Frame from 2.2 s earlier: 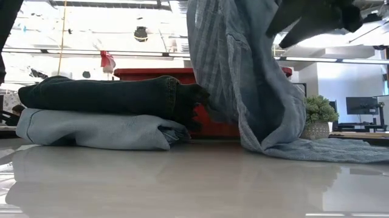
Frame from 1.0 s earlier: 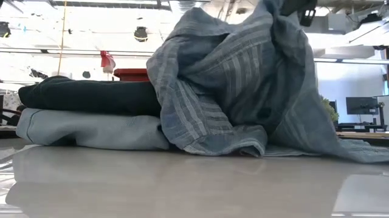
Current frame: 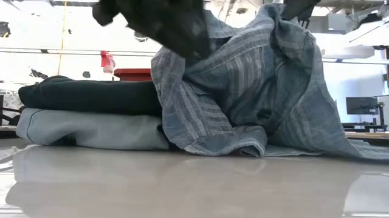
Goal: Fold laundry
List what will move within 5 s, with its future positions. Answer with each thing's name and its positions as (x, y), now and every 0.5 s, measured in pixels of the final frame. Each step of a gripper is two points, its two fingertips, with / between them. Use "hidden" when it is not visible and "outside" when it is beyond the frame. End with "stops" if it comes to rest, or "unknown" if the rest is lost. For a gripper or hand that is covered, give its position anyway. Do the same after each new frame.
blue striped shirt: (249, 94) (252, 94) (275, 80) (299, 66) (310, 51) (288, 39) (216, 36) (218, 45) (221, 49) (225, 51) (233, 51)
robot's left gripper: (191, 57)/(205, 55) (162, 84)/(173, 85) (163, 125)/(186, 128) (202, 40)/(203, 40) outside outside (149, 15)/outside (156, 32)/(165, 20) (170, 49)/(180, 37) (173, 45)/(181, 33) (176, 54)/(185, 44)
robot's right gripper: (282, 21)/(282, 22) (281, 20)/(281, 21) (281, 19)/(281, 20) outside outside outside outside outside outside outside outside

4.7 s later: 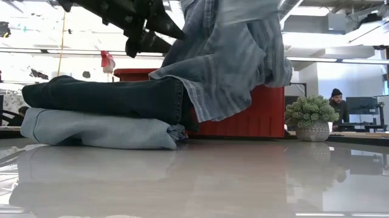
blue striped shirt: (227, 51) (237, 51) (274, 39) (261, 19) (258, 25) (329, 58) (332, 70) (333, 73) (331, 72) (325, 68) (310, 64)
robot's left gripper: (177, 50)/(184, 37) (178, 54)/(184, 48) outside outside outside outside outside outside outside outside outside

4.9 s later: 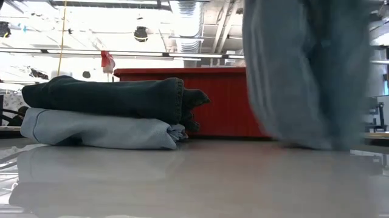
blue striped shirt: (309, 64) (317, 68) (290, 73) (289, 64) (349, 36) (320, 57) (267, 90) (214, 124) (204, 132) stops
robot's left gripper: outside outside outside outside outside outside (92, 18)/(92, 18) (103, 33)/(103, 33) (98, 45)/(101, 44) (97, 24)/(103, 18) (172, 52)/(179, 43)
robot's right gripper: outside outside outside outside outside outside (215, 29)/(216, 30) (204, 41)/(206, 44) (225, 41)/(234, 48) outside/(262, 1) (313, 6)/(316, 36)

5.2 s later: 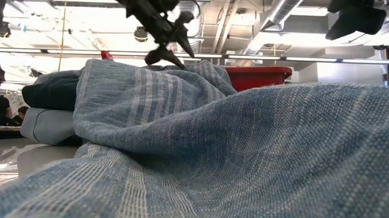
blue striped shirt: (204, 133) (204, 133) (204, 133) (205, 132) (206, 131) (208, 130) (209, 130) (228, 118) (234, 73) (207, 52) (158, 42)
robot's left gripper: (184, 64)/(193, 55) (186, 67)/(194, 59) (190, 63)/(192, 61) (201, 37)/(201, 37) (198, 27)/(198, 27) (198, 25)/(198, 25) (199, 20)/(199, 20) outside outside outside outside
robot's right gripper: (328, 11)/(326, 40) (338, 10)/(334, 40) (329, 15)/(330, 43) outside outside (345, 134)/(374, 130) (343, 146)/(353, 145) (327, 56)/(327, 56) outside outside outside

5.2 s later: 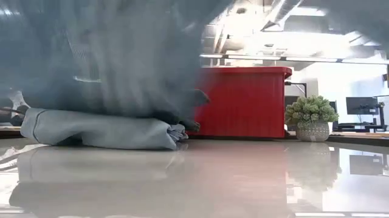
blue striped shirt: (134, 39) hidden (192, 94) (179, 97) (182, 102) (185, 107) (180, 111) (174, 115) (170, 118) stops
robot's left gripper: outside outside outside outside (81, 7)/(81, 7) (65, 13)/(65, 13) (33, 36)/(34, 28) outside/(2, 17) (89, 10)/outside (96, 30)/(96, 16) (98, 29)/(98, 14)
robot's right gripper: outside outside outside (286, 29)/(286, 29) (299, 55)/(299, 55) (311, 81)/(311, 81) (333, 49)/(329, 69) (288, 101)/(299, 105) (308, 126)/(328, 128) (309, 138)/(332, 142) (309, 137)/(329, 140)

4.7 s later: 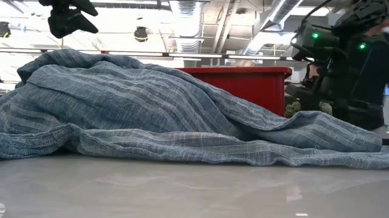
blue striped shirt: (170, 118) (170, 118) (170, 118) (170, 118) (170, 118) (170, 118) (170, 118) (170, 118) (170, 118) (171, 118) (179, 115)
robot's left gripper: (98, 30)/(97, 15) (99, 28)/(99, 12) (101, 29)/(101, 14) (101, 29)/(101, 14) (100, 27)/(99, 13) (99, 27)/(99, 12) (99, 27)/(98, 12) (99, 27)/(98, 12) (99, 27)/(98, 12) (89, 38)/(89, 25) (72, 62)/(73, 55)
robot's right gripper: (302, 135)/(323, 140) (301, 135)/(320, 140) (305, 138)/(305, 138) (326, 133)/(331, 133) (314, 142)/(336, 145) (306, 136)/(327, 141) (308, 133)/(329, 136) (302, 136)/(323, 141) (312, 139)/(317, 141) (306, 118)/(306, 118) (325, 98)/(326, 98)

